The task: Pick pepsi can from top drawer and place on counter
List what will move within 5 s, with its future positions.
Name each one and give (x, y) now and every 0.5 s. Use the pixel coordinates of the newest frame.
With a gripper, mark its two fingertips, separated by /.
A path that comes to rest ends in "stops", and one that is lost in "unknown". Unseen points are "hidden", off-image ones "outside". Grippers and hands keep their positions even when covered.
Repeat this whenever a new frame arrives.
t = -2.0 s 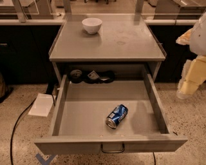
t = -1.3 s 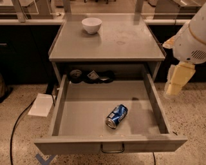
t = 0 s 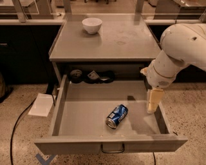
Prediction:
robot gripper with yellow fingers: (141, 72)/(150, 112) (134, 71)/(147, 112) (128, 75)/(144, 115) (122, 82)/(142, 119) (120, 84)/(140, 121) (113, 86)/(135, 120) (108, 91)/(130, 121) (107, 98)/(127, 127) (105, 106)/(122, 131) (108, 111)/(119, 127) (110, 108)/(120, 124)

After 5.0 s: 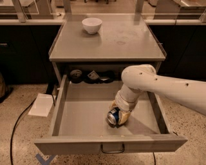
blue pepsi can: (118, 113) (124, 100) (129, 76) (131, 54) (128, 43) (126, 32) (120, 25) (116, 26) (118, 34) (119, 41) (120, 47)
robot gripper with yellow fingers: (110, 108)/(120, 124) (117, 94)/(126, 111) (121, 69)/(131, 88) (122, 47)/(133, 67) (120, 36)/(130, 56) (117, 25)/(128, 44) (112, 19)/(123, 37) (109, 20)/(119, 37) (111, 29)/(119, 44) (112, 36)/(120, 51) (113, 42)/(120, 56)

